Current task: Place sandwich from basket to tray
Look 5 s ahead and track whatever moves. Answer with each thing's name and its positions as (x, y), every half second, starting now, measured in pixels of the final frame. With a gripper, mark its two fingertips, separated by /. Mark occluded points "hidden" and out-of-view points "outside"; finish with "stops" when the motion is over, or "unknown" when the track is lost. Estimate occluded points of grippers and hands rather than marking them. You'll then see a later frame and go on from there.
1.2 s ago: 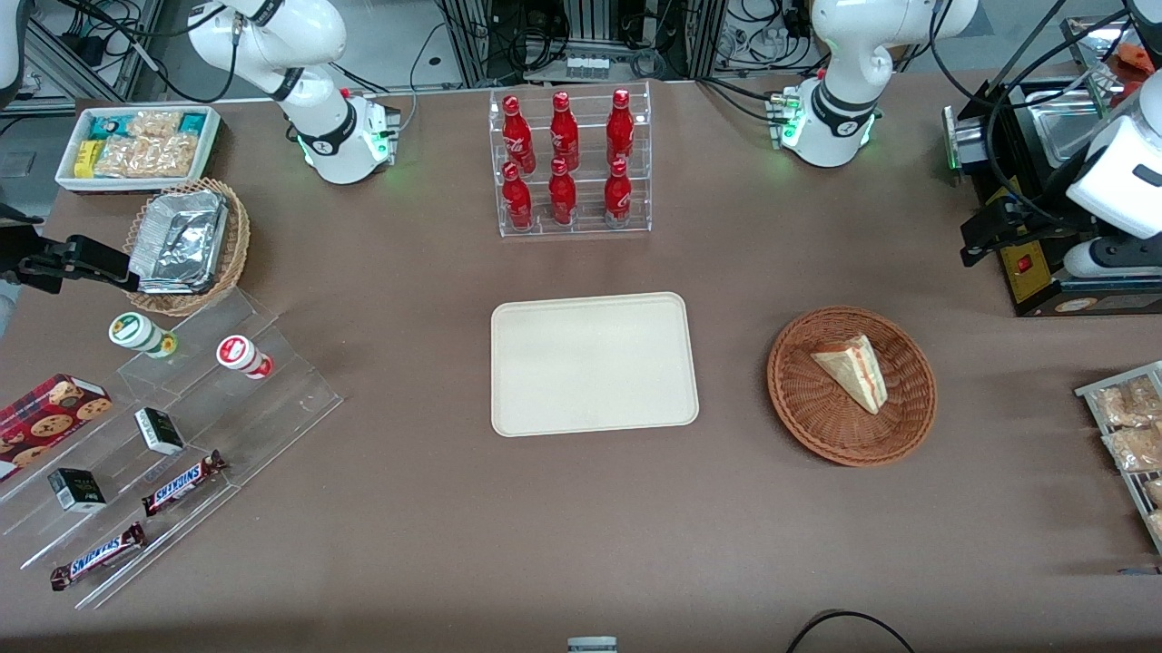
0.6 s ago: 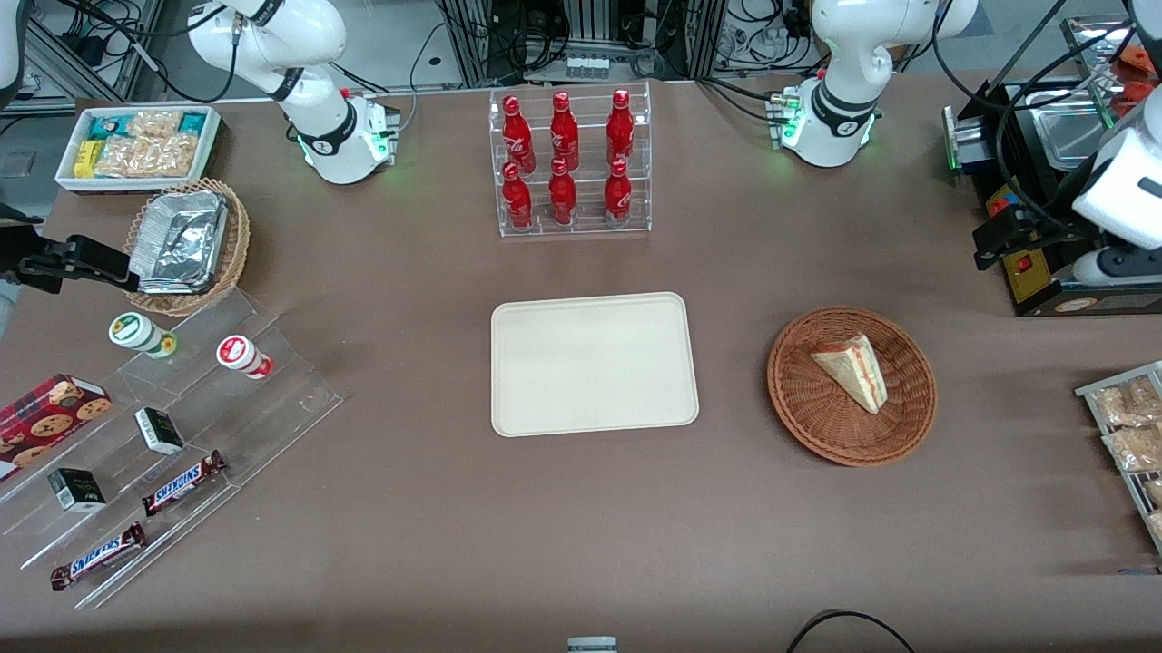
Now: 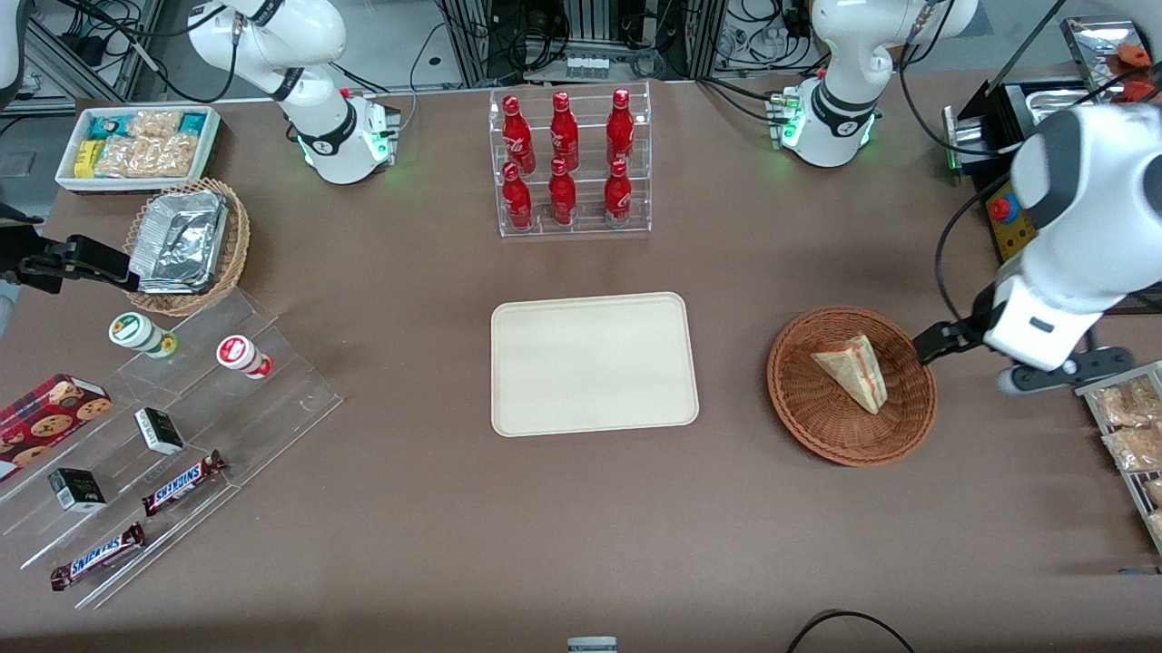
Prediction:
triangular sandwich: (853, 370) (853, 370) (853, 370) (845, 370) (819, 369) (793, 368) (680, 364) (609, 358) (591, 360) stops
gripper: (921, 361)/(983, 346) (878, 383)/(919, 355) (851, 372)/(888, 344) (833, 375)/(864, 352) (846, 368)/(860, 359) (790, 353)/(801, 349) (662, 332)/(674, 331) (600, 336)/(611, 336) (591, 343)/(600, 343) (578, 348)/(602, 348) (590, 347)/(645, 340)

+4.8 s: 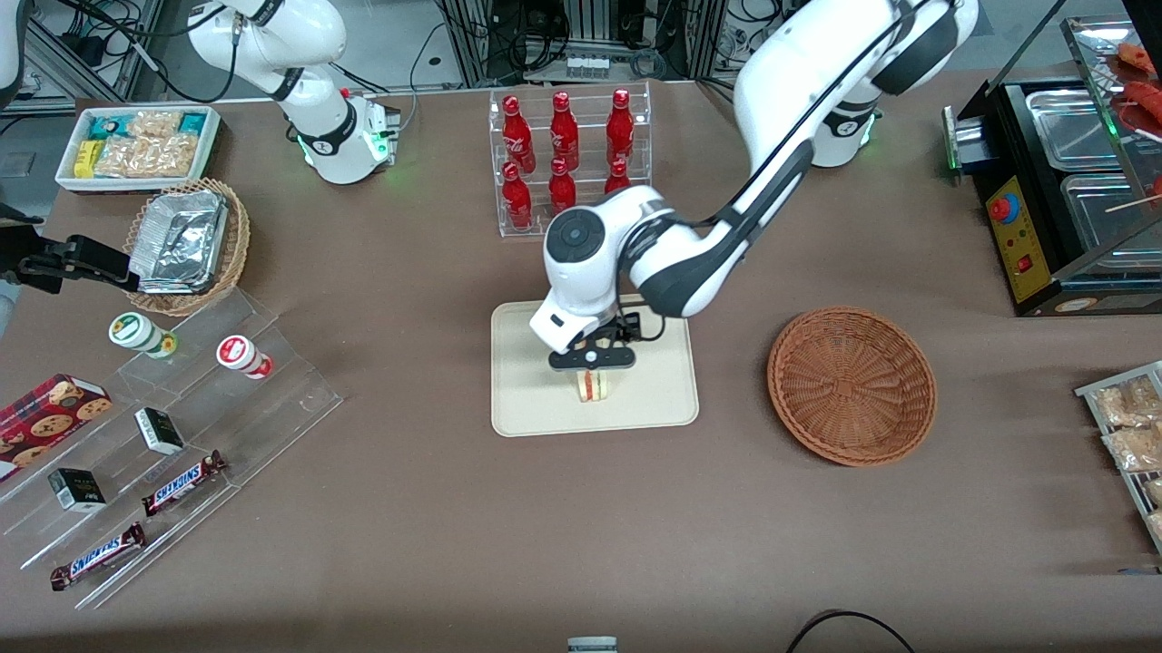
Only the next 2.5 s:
gripper: (575, 349)/(622, 346) (653, 343)/(714, 327) (807, 311)/(877, 298) (916, 267)/(993, 265) (985, 240)/(1064, 239) (975, 275)/(1053, 276)

